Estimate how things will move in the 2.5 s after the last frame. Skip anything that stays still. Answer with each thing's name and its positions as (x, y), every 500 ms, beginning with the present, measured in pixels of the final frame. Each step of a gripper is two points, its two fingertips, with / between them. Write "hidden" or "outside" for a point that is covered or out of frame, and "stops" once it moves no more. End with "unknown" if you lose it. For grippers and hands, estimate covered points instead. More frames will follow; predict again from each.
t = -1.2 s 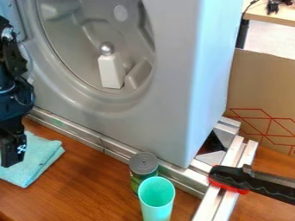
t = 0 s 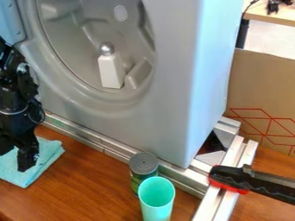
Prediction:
folded turquoise cloth: (24, 159) (32, 171) (39, 183) (47, 195) stops
black robot gripper: (26, 170)/(1, 154) (37, 188)/(15, 173) (48, 206)/(29, 192) (60, 219)/(43, 211) (55, 208)/(40, 199) (47, 195)/(35, 183)

